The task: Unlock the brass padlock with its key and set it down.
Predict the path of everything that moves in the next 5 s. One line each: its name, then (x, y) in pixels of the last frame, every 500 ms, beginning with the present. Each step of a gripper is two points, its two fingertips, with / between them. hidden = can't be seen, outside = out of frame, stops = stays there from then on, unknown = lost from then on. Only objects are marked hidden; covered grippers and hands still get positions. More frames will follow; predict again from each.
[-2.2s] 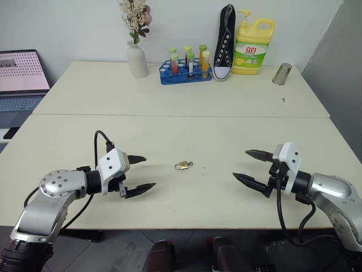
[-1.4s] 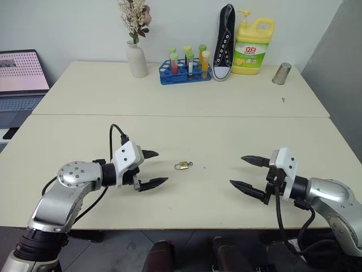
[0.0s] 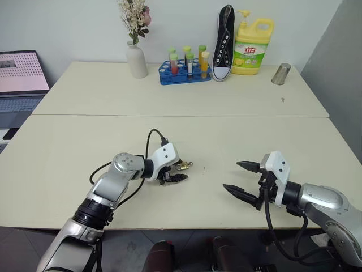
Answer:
brass padlock: (182, 165) (188, 167) (201, 157) (196, 154) (196, 154) (197, 155) (198, 157) (197, 155) stops
small silver key: (190, 164) (196, 165) (211, 157) (206, 155) (206, 155) (207, 156) (207, 158) (207, 156) stops
left gripper: (182, 162)/(188, 176) (189, 162)/(191, 171) (205, 151)/(203, 162) (200, 148)/(197, 158) (200, 148)/(197, 158) (201, 149)/(198, 160) (201, 151)/(199, 161) (200, 149)/(198, 159) stops
right gripper: (236, 163)/(223, 185) (237, 162)/(223, 183) (237, 158)/(224, 180) (221, 150)/(209, 170) (210, 151)/(202, 166) (206, 154)/(202, 161) (206, 157)/(205, 158) (205, 155)/(204, 157) (204, 155)/(203, 158) (206, 155)/(199, 165) (204, 146)/(194, 163)

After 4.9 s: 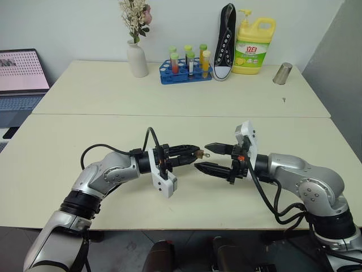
left gripper: (200, 148)/(197, 158) (200, 148)/(198, 157) (200, 146)/(198, 158) (198, 142)/(197, 160) (191, 136)/(193, 150) (196, 142)/(192, 144) (197, 154)/(196, 155) (196, 152)/(195, 154) (199, 149)/(198, 151) (200, 144)/(200, 146) (197, 142)/(197, 147)
right gripper: (204, 146)/(194, 164) (202, 147)/(194, 158) (200, 150)/(195, 153) (201, 150)/(197, 155) (205, 147)/(201, 152) (206, 146)/(203, 152) (207, 146)/(203, 152) (207, 146)/(203, 152) (207, 146)/(203, 152) (206, 147)/(202, 153) (207, 149)/(203, 156)

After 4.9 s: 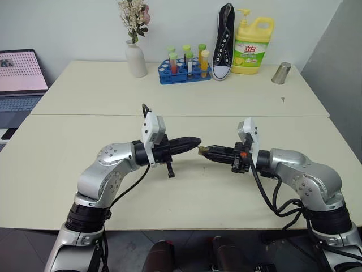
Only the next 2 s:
brass padlock: (201, 149) (206, 159) (206, 163) (207, 168) (206, 171)
small silver key: (210, 152) (214, 163) (215, 166) (215, 170) (214, 173)
left gripper: (201, 140)/(201, 142) (178, 152)/(179, 168) (176, 156)/(179, 176) (175, 160)/(178, 184) (173, 163)/(178, 190)
right gripper: (206, 147)/(202, 154) (211, 158)/(207, 164) (219, 160)/(213, 168) (228, 163)/(219, 173) (232, 161)/(223, 177)

